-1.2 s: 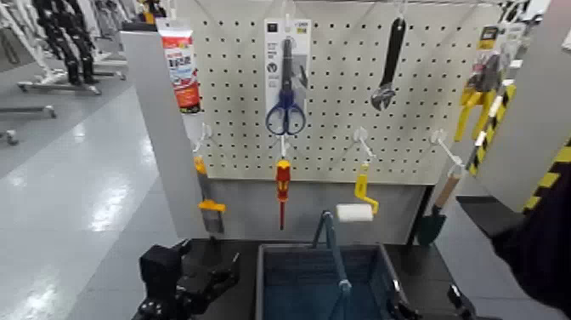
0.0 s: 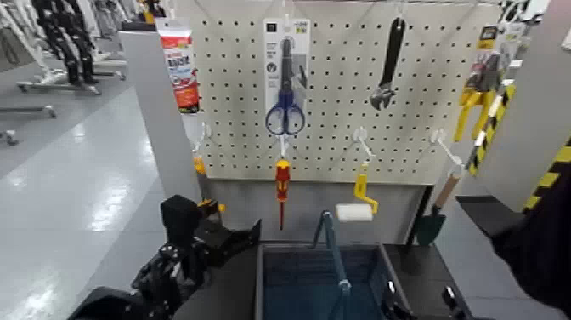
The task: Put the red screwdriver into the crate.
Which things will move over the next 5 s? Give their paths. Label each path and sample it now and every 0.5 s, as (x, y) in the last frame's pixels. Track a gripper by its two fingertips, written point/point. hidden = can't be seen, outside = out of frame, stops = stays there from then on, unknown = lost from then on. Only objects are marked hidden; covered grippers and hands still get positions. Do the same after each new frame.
red screwdriver: (283, 194) (283, 194) (283, 194) (283, 194) (283, 194) (284, 194) (285, 195) (284, 194) (283, 197) (289, 213) (299, 234)
robot's left gripper: (217, 207)/(259, 224) (233, 192)/(272, 211) (242, 180)/(278, 199) (258, 176)/(290, 197) (270, 175)/(298, 197) (281, 177)/(299, 190) (293, 182)/(297, 185) (290, 183)/(294, 186) (290, 181)/(294, 184) (291, 199)/(295, 202) (291, 225)/(294, 227)

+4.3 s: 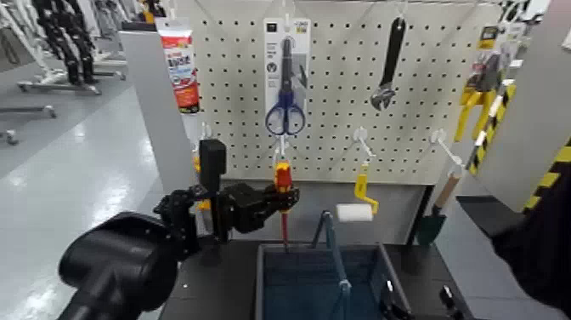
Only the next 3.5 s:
red screwdriver: (285, 205) (295, 225) (304, 246) (315, 265) (319, 284) (364, 309) stops
robot's left gripper: (292, 190)/(296, 192) (287, 216)/(290, 218) (305, 236)/(308, 238) (322, 257)/(326, 259) (312, 255)/(329, 260) (294, 243)/(322, 253) (274, 219)/(307, 238) (226, 212)/(268, 230)

